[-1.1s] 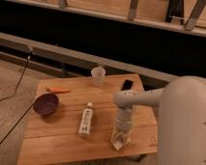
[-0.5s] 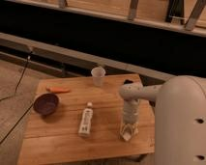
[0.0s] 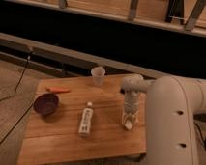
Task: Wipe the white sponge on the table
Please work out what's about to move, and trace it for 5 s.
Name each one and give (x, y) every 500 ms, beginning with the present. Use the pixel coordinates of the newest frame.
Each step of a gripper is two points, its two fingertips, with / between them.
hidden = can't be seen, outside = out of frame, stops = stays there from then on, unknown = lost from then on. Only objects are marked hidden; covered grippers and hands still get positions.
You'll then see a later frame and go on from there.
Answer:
white sponge: (130, 123) (123, 113) (117, 105) (112, 106) (110, 106) (110, 106) (110, 106) (110, 106) (109, 108) (108, 110) (108, 110)
robot's right gripper: (130, 122)/(131, 122) (120, 112)/(121, 112) (110, 109)/(111, 109) (106, 109)/(107, 108) (107, 109)/(109, 108) (107, 108)/(109, 108) (105, 109)/(111, 108) (99, 110)/(117, 106) stops

